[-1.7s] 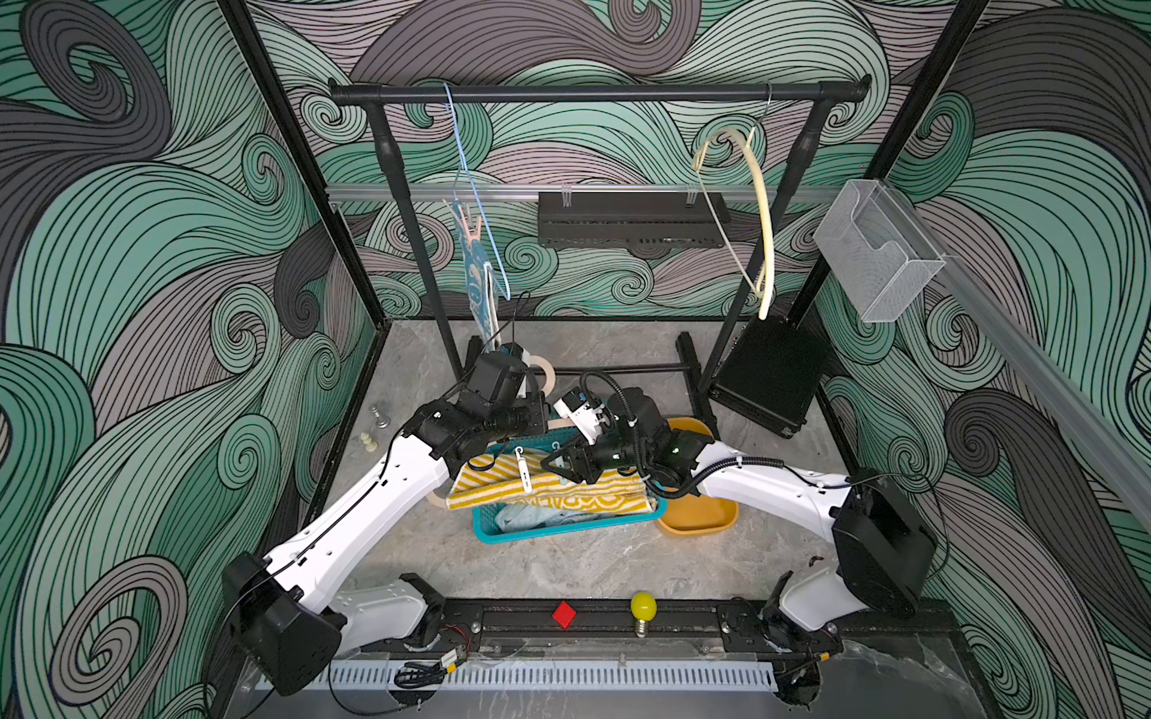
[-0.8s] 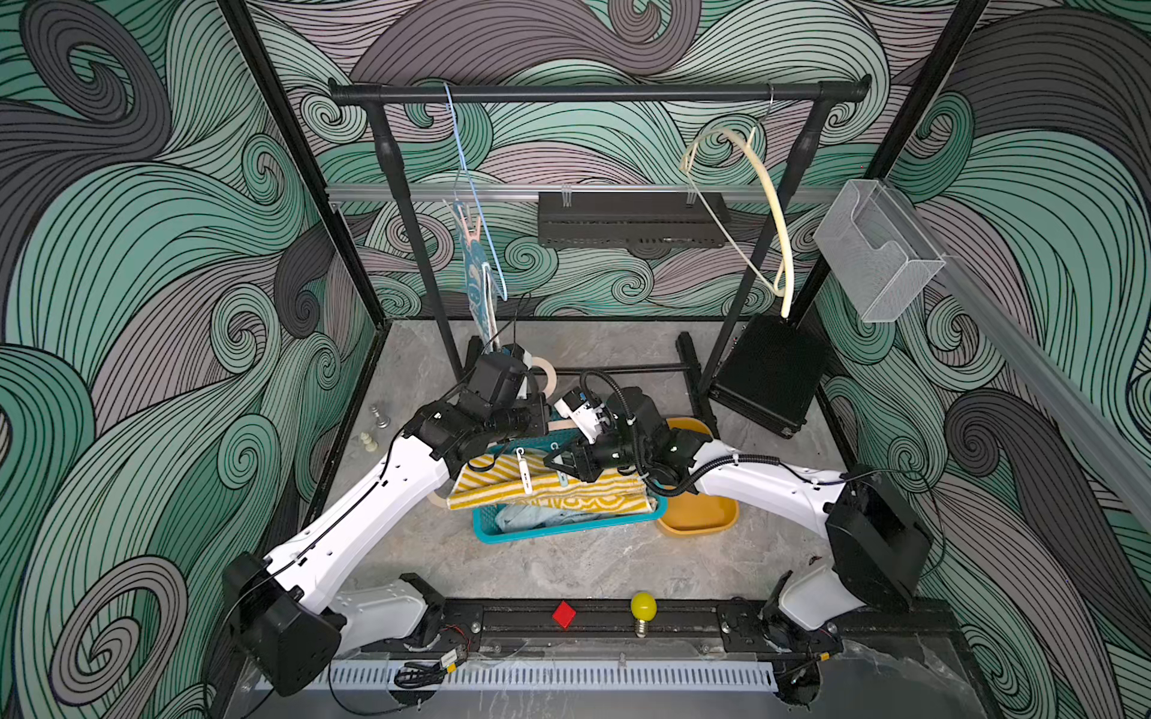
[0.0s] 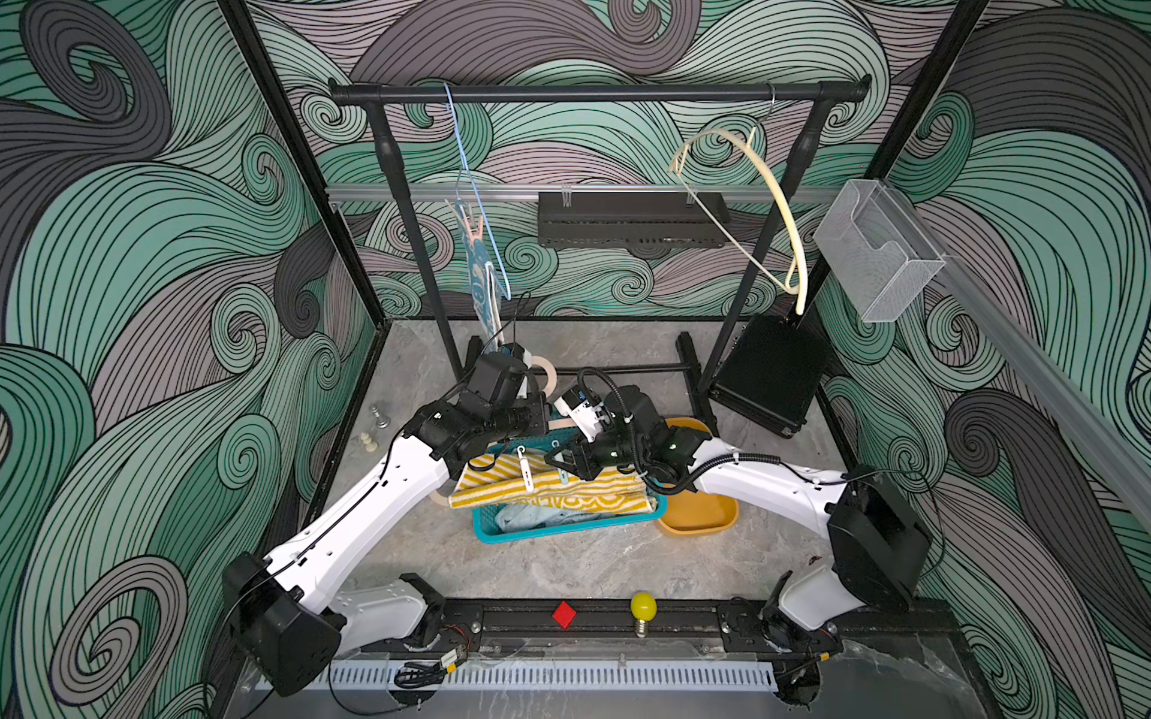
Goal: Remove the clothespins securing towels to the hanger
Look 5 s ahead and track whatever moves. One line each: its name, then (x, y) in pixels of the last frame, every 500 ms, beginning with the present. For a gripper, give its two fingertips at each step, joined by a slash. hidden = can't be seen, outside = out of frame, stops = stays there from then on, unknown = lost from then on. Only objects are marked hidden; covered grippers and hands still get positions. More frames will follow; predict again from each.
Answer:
pale green clothespin: (561, 464) (565, 458) (570, 451) (590, 442) (655, 434) (691, 448) (689, 460) (682, 464) stops
robot's left gripper: (545, 411)/(549, 411) (548, 406)/(552, 405) (547, 416)/(551, 416) (546, 414)/(550, 414) (534, 403)/(538, 403) (527, 402)/(531, 402) (523, 400)/(527, 400) (523, 400)/(527, 400) (525, 401)/(530, 401) (538, 403)/(542, 403) (551, 405)/(555, 406)
robot's right gripper: (547, 459)/(551, 455) (551, 451)/(555, 447) (556, 444)/(560, 439) (570, 436)/(575, 431) (656, 407)/(662, 405) (692, 439)/(699, 439) (690, 447)/(697, 448) (681, 445)/(700, 449) (682, 426)/(705, 430) (687, 413)/(710, 413) (656, 424)/(671, 415)

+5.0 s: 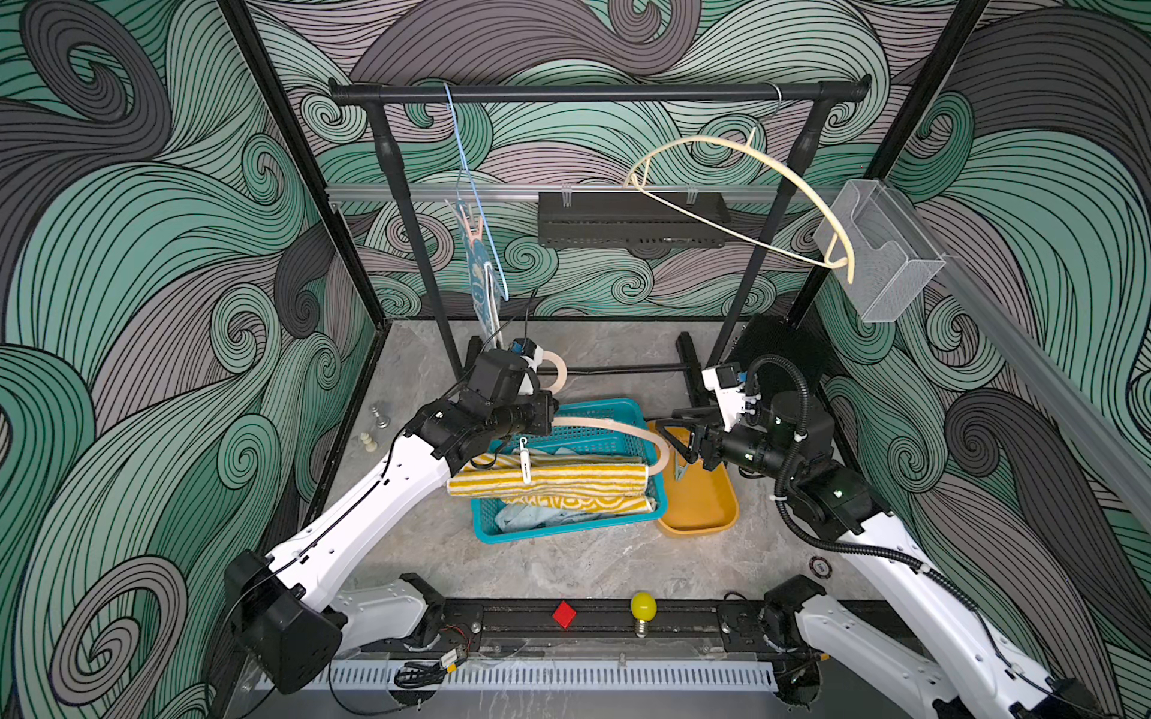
robot's left gripper: (551, 405)/(555, 406) (558, 396)/(562, 397) (566, 390)/(570, 390) (565, 390)/(569, 390) (563, 388)/(568, 388) (565, 392)/(570, 392) (569, 396)/(573, 397) (567, 401)/(571, 402) (541, 400)/(567, 406) (505, 453)/(531, 463) (515, 448)/(540, 461)
robot's right gripper: (656, 424)/(671, 415) (607, 463)/(619, 446) (572, 465)/(584, 444) (546, 471)/(560, 450) (547, 465)/(562, 443) (594, 416)/(614, 392) (590, 426)/(601, 408) (584, 424)/(585, 422) stops

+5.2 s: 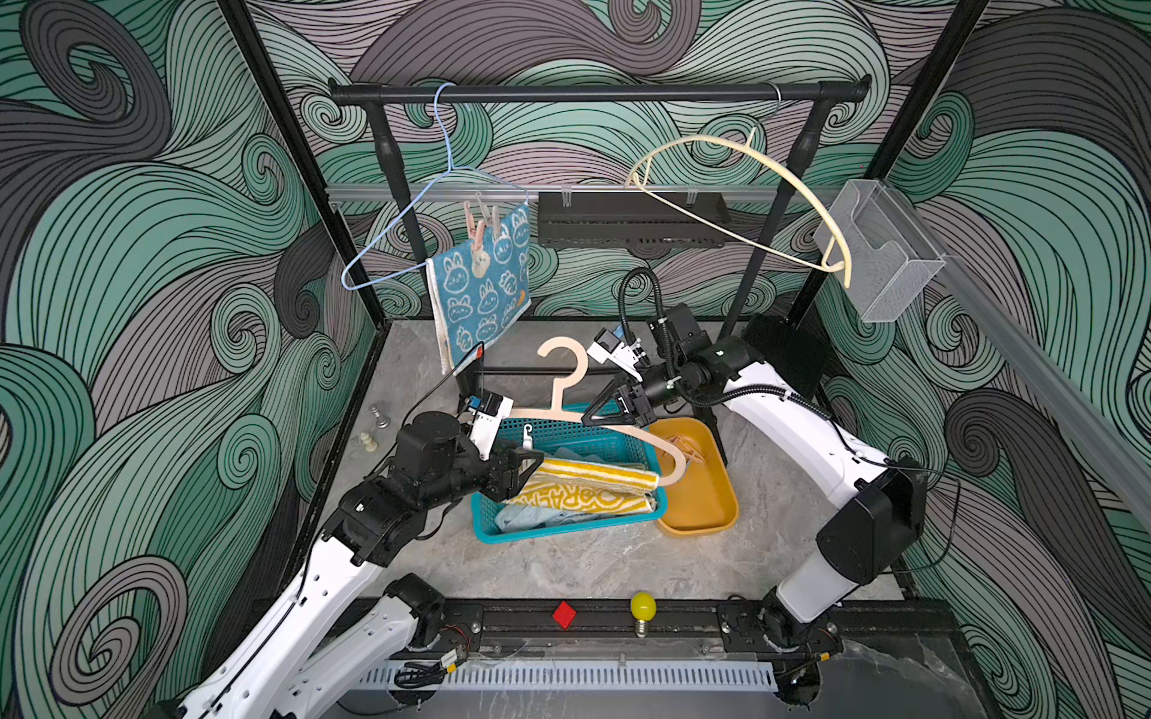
robot's left gripper: (518, 445)/(542, 457) (533, 440)/(552, 451) (539, 444)/(550, 450) (540, 445)/(547, 449) (540, 445)/(548, 449) (540, 445)/(552, 452) (542, 447)/(552, 453) (546, 448)/(550, 451) (545, 443)/(549, 445) (539, 434)/(543, 436) (533, 420)/(537, 422)

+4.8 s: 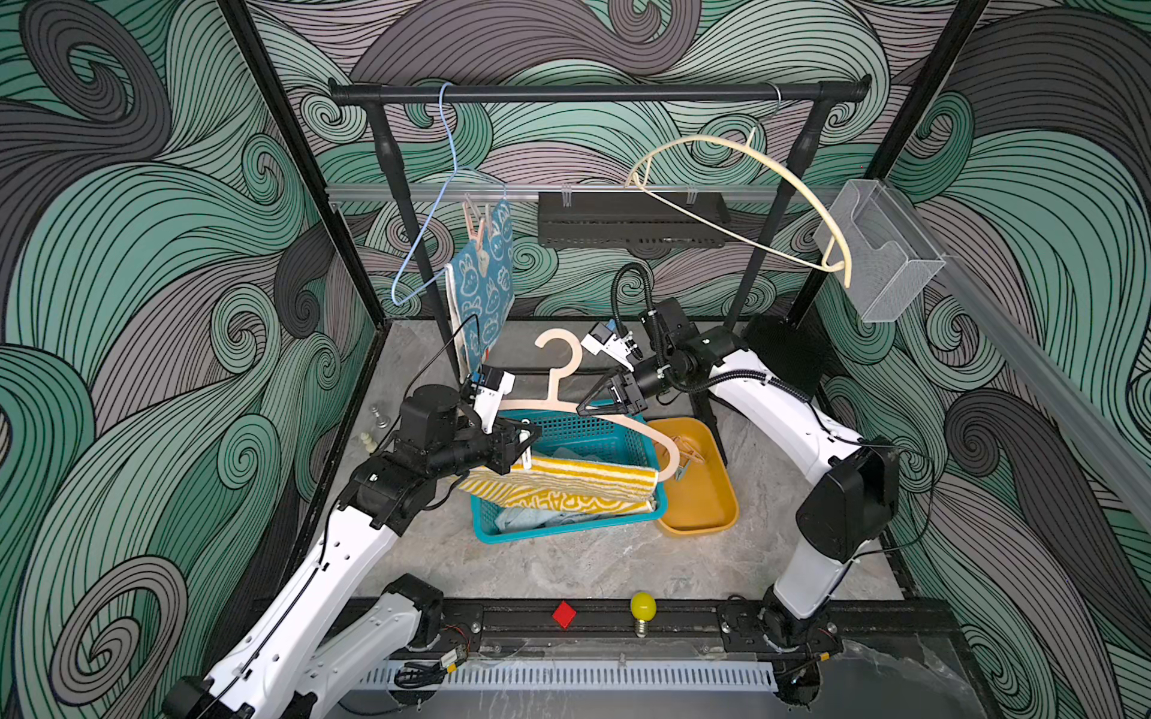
white clothespin: (525, 444) (525, 437) (543, 459) (571, 477) hidden hidden hidden hidden hidden hidden hidden
pink hanger: (559, 419) (556, 421) (556, 413) (559, 406) (564, 398) (568, 390) (570, 386) (572, 382) (572, 375) stops
yellow striped towel: (558, 482) (554, 482) (555, 476) (556, 469) (554, 458) (552, 450) (552, 445) (552, 441) stops
robot's left gripper: (535, 429)/(540, 431) (533, 417)/(538, 418) (552, 439)/(557, 441) (577, 459)/(582, 462) (625, 465)/(630, 468) (658, 464)/(663, 468) (677, 464)/(683, 468) (693, 457)/(698, 459) (694, 450)/(699, 452) (691, 447)/(698, 450) (686, 444)/(702, 451)
robot's right gripper: (579, 412)/(579, 412) (575, 413)/(575, 413) (574, 403)/(574, 403) (576, 398)/(576, 397) (581, 390)/(582, 389) (587, 383)/(587, 383) (588, 382)/(589, 381) (591, 376)/(591, 375) stops

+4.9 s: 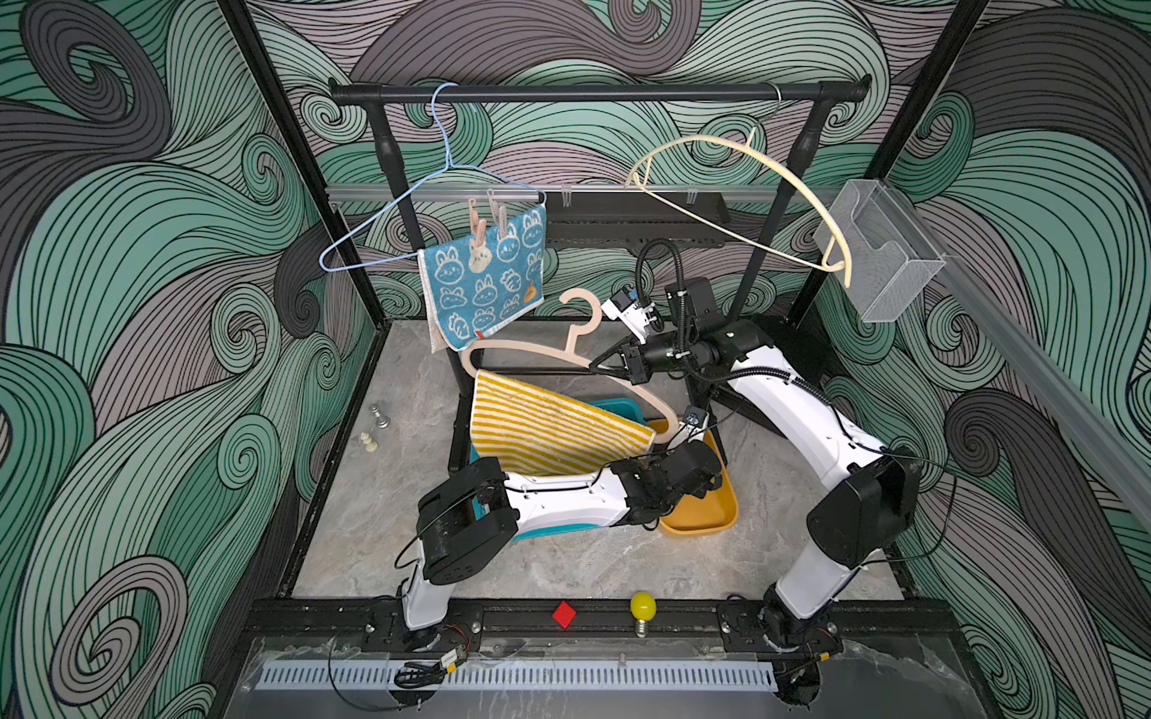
pink hanger: (572, 370) (572, 370) (581, 361) (588, 354) (591, 356) (596, 366) (605, 370) (615, 379) stops
yellow striped towel: (554, 433) (554, 433) (561, 430) (568, 428) (572, 430) (577, 436) (584, 439) (588, 445) stops
robot's left gripper: (687, 445)/(701, 450) (681, 443)/(708, 454) (693, 460)/(722, 473) (689, 467)/(718, 480) (646, 452)/(676, 461) (557, 394)/(589, 396) (486, 414)/(518, 413) (473, 414)/(503, 412) (477, 396)/(503, 393) (492, 393)/(512, 392) (499, 386)/(514, 386)
robot's right gripper: (592, 367)/(593, 366) (593, 366)/(593, 366) (603, 357)/(604, 356) (609, 351)/(610, 351) (612, 350)/(613, 349) (618, 369)/(619, 369) (627, 368)/(628, 367) (645, 375)/(645, 375) stops

